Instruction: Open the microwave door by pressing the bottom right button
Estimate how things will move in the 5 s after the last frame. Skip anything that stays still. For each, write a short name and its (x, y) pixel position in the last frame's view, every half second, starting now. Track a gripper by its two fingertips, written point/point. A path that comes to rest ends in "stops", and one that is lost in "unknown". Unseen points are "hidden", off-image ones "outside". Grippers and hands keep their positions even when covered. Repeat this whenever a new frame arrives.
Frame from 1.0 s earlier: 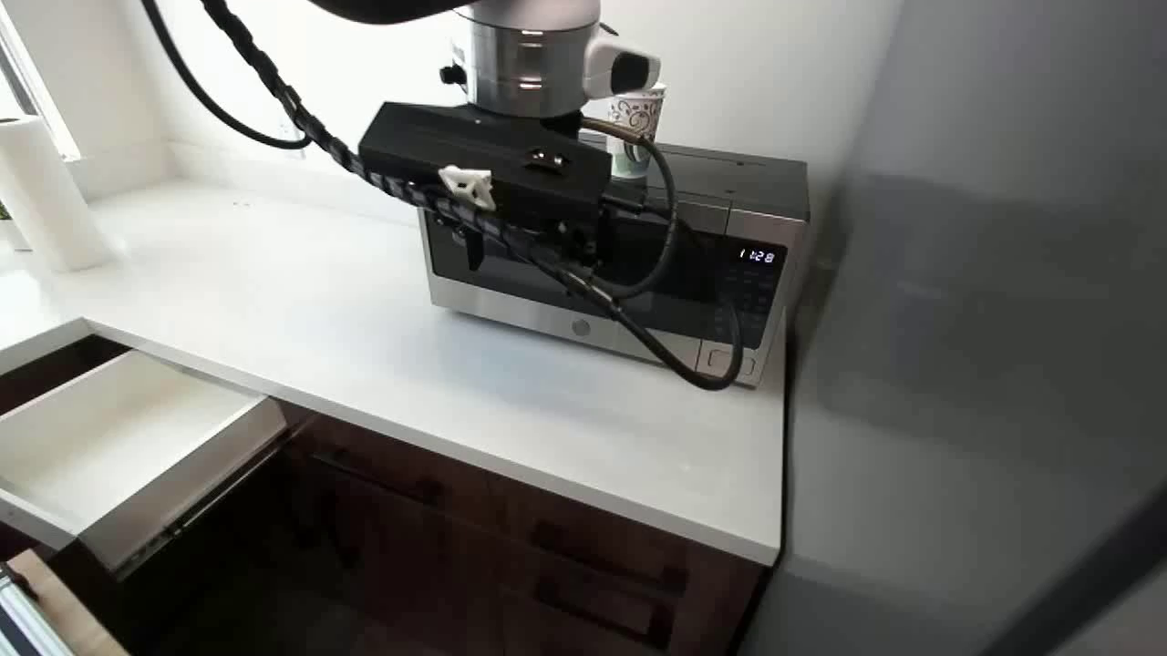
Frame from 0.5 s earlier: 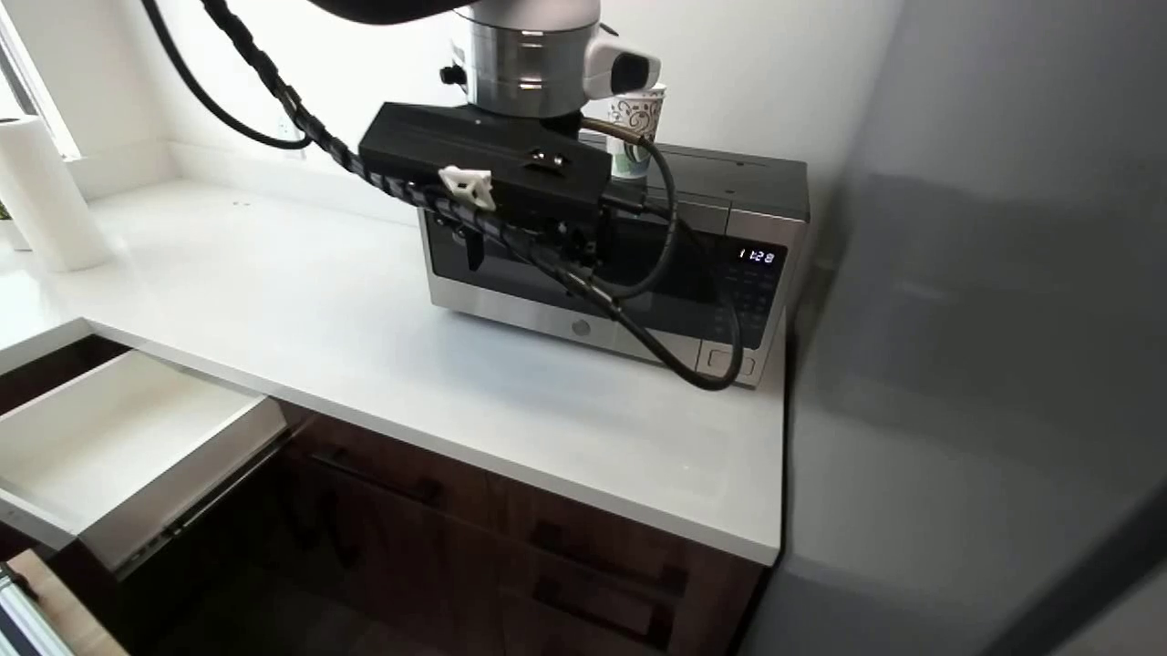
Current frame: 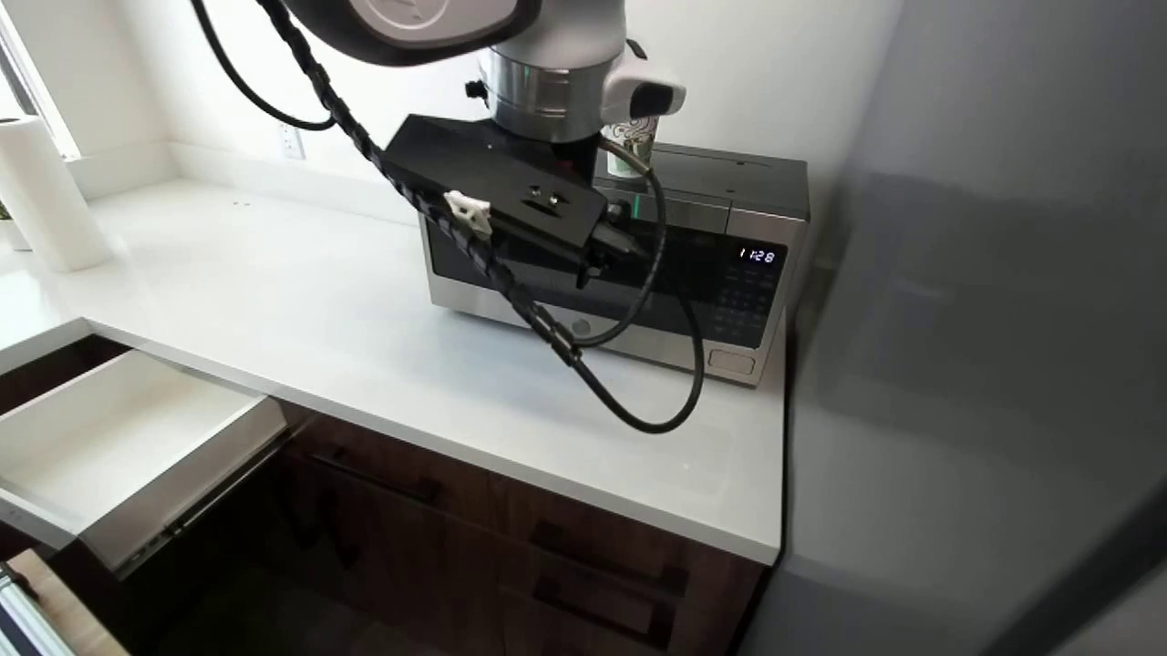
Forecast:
gripper: (580, 284)/(501, 250) (597, 332)/(548, 277) (630, 354)/(618, 325) (629, 345)/(623, 328) (642, 330)/(642, 329) (682, 365)/(682, 365) (689, 372)/(689, 371) (690, 371)/(690, 371) (690, 371)/(690, 371) (696, 363)/(696, 362) (701, 367)/(701, 367)

